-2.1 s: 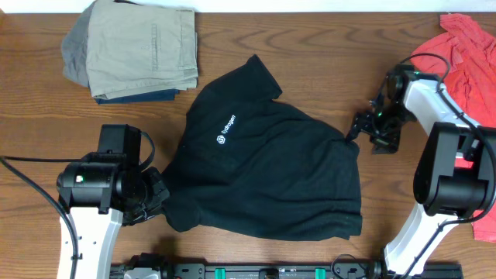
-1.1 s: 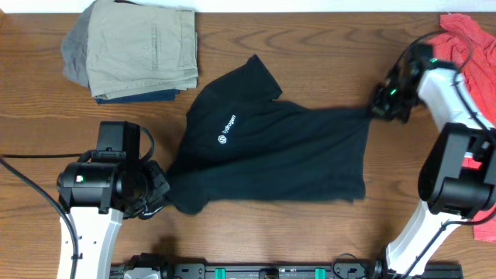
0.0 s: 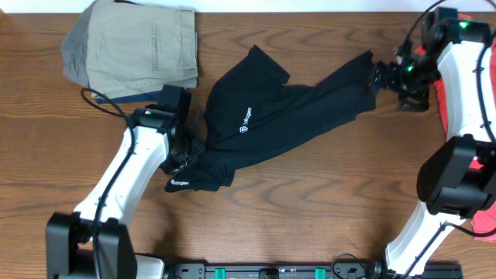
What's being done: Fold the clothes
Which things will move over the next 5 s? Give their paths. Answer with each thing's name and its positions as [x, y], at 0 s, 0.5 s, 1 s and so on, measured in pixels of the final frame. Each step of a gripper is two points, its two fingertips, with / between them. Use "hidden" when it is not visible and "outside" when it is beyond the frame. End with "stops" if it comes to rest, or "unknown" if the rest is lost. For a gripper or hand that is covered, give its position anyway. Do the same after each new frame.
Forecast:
right gripper: [374, 84]/[401, 106] [342, 123]/[367, 129] [339, 121]/[349, 124] [338, 113]/[344, 116] [337, 105]/[342, 109] [326, 102]/[330, 106] [315, 101]/[319, 105] [337, 107]/[342, 111] [336, 117]/[344, 120] [334, 110]/[339, 113] [335, 97]/[340, 101]

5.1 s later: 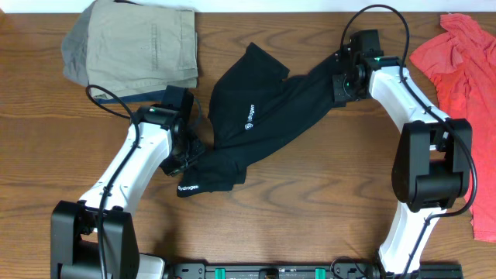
black polo shirt: [270, 117] [270, 117] [270, 117] [270, 117] [270, 117] [270, 117] [274, 115] [283, 124] [292, 142] [304, 126] [313, 94]
left gripper: [198, 153]/[194, 160] [198, 153]/[194, 160] [198, 153]/[194, 160] [198, 153]/[194, 160] [198, 153]/[194, 160] [198, 153]/[194, 160] [195, 156]/[191, 162] [166, 155]/[164, 162] [123, 151]/[123, 157] [145, 93]/[145, 99] [201, 21]/[202, 30]
right gripper: [336, 95]/[340, 99] [336, 99]/[340, 103] [336, 103]/[341, 106] [336, 106]/[342, 109] [335, 105]/[341, 108] [335, 105]/[340, 108] [353, 108]/[357, 112] [394, 106]/[396, 111] [443, 99]/[442, 105] [455, 68]/[453, 74] [436, 34]/[436, 41]

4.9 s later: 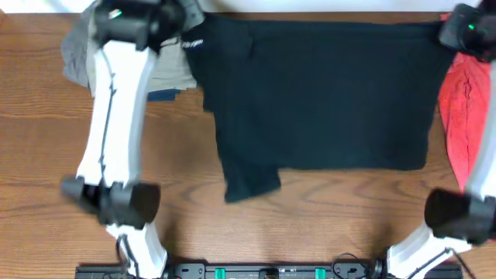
black polo shirt: [315, 96] [307, 87] [307, 87] [307, 87] [306, 89] [304, 94] [304, 97] [304, 107] [305, 125] [308, 169] [319, 124]
left gripper: [197, 19]/[197, 25] [219, 33]/[222, 50] [235, 84]/[215, 98] [259, 134]/[220, 135] [251, 147]/[222, 149] [241, 155]/[229, 156] [236, 158]/[231, 159] [233, 154]/[229, 157] [222, 146]/[219, 152] [184, 138]/[184, 146] [223, 51]/[223, 59]
right gripper: [445, 29]/[443, 36] [398, 51]/[408, 60] [395, 75]/[429, 90] [390, 88]/[431, 106] [388, 102]/[427, 122] [395, 115]/[430, 138] [395, 132]/[419, 149] [415, 128]/[419, 133] [438, 115]/[439, 121] [463, 116]/[465, 122] [454, 59]/[456, 65]

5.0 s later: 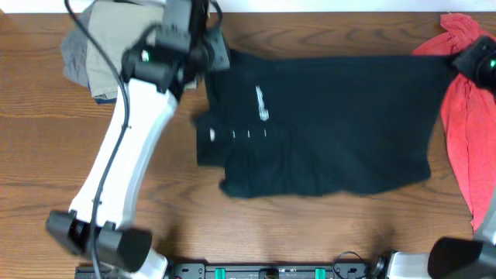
black polo shirt: [319, 124] [325, 23] [312, 90] [319, 109] [322, 129] [309, 145] [305, 157] [305, 157] [305, 157] [302, 160] [301, 164]
left gripper: [223, 51]/[223, 59] [167, 8]/[169, 17] [211, 114]/[206, 117] [230, 145]/[225, 148] [238, 177]/[233, 180] [221, 199]/[217, 205] [228, 211]/[219, 219] [244, 228]/[215, 236] [257, 239]/[235, 246] [246, 246]/[241, 249] [231, 251]/[226, 254]
right gripper: [454, 59]/[456, 65] outside [439, 104]/[440, 109] [445, 124]/[446, 130] [445, 144]/[446, 150] [438, 162]/[441, 167] [446, 164]/[448, 169] [446, 164]/[448, 169] [445, 164]/[448, 169] [445, 164]/[447, 169] [439, 176]/[443, 181]

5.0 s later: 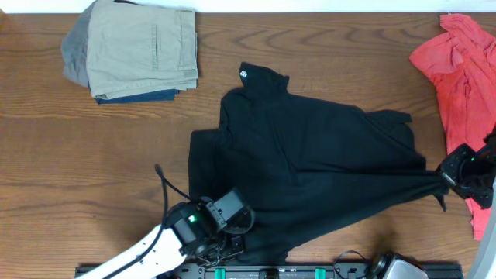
black polo shirt: [301, 164] [301, 165] [302, 166] [303, 155] [304, 149] stops
left gripper: [231, 251]/[226, 254] [229, 246]/[224, 250] [228, 240]/[223, 245] [232, 219]/[232, 225] [244, 198]/[247, 204] [261, 183]/[264, 189] [271, 175]/[274, 180] [268, 167]/[272, 173] [268, 167]/[274, 175] [268, 166]/[276, 177] [250, 168]/[238, 188]
right gripper: [439, 176]/[443, 181] [435, 181]/[438, 187] [431, 187]/[434, 192] [432, 182]/[435, 188] [428, 180]/[431, 185] [429, 172]/[432, 178] [429, 163]/[432, 169] [424, 160]/[428, 166] [417, 160]/[422, 168] [410, 161]/[417, 170] [400, 177]/[416, 192]

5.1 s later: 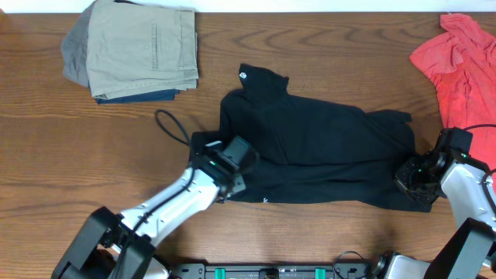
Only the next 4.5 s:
black polo shirt: [307, 148] [307, 148] [302, 149] [293, 150] [284, 152] [275, 153] stops
left gripper: [246, 169]/[231, 191] [215, 179]/[205, 189] [188, 178]/[182, 184] [177, 177]/[171, 183] [169, 178]/[163, 184] [161, 178]/[155, 184] [168, 173]/[153, 191] [189, 127]/[185, 151] [208, 89]/[210, 115] [215, 81]/[215, 104]
right gripper: [398, 180]/[415, 197] [398, 180]/[417, 198] [399, 179]/[412, 191] [394, 170]/[404, 181] [386, 161]/[396, 170] [378, 151]/[388, 159] [395, 138]/[408, 148] [390, 124]/[408, 137] [375, 119]/[397, 132] [369, 120]/[391, 133]

